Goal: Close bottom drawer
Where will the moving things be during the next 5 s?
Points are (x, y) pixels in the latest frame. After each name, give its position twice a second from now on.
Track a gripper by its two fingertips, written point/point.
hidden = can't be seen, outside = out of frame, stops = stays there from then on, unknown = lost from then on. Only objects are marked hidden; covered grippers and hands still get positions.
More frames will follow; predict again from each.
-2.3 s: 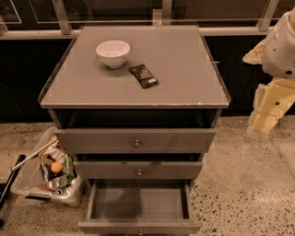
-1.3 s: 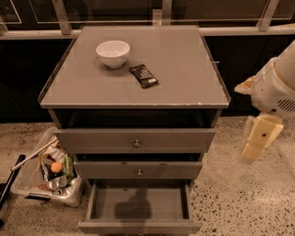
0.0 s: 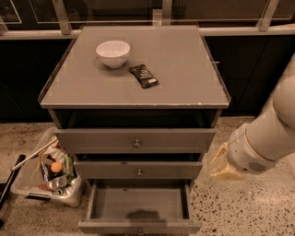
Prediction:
robot gripper with yellow fingers: (212, 162)/(212, 175) (199, 175)/(199, 182) (190, 183)/(191, 188) (185, 186)/(186, 191) (184, 186)/(185, 190) (183, 188)/(184, 193) (183, 195)/(183, 200) (185, 200)/(185, 205) (189, 204)/(189, 210) (187, 209)/(187, 214) (183, 217)/(183, 222)

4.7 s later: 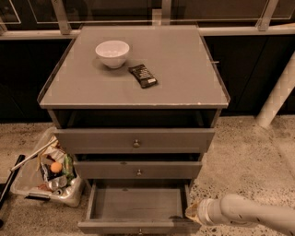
gray wooden drawer with knob: (140, 206) (140, 206) (140, 206) (140, 206) (140, 206) (140, 206) (140, 206) (140, 205) (140, 199) (140, 191) (140, 188)
robot gripper with yellow fingers: (186, 211)/(187, 215) (181, 221)/(182, 225) (177, 230)/(178, 233) (174, 234)/(175, 234) (171, 232)/(172, 234) (168, 230)/(169, 234) (167, 229)/(168, 234) (167, 227)/(171, 234) (167, 217)/(173, 231) (167, 207)/(171, 223) (163, 203)/(166, 214)

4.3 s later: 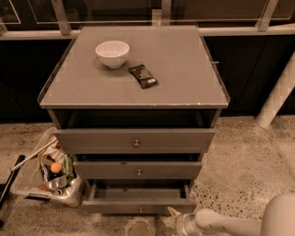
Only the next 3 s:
gray wooden drawer with knob: (140, 192) (140, 189) (140, 186) (140, 183) stops
robot gripper with yellow fingers: (168, 208)/(173, 226) (164, 204)/(168, 217) (160, 201)/(162, 209) (158, 197)/(159, 201) (160, 192)/(161, 196) (164, 192)/(165, 196) (165, 195)/(165, 200)

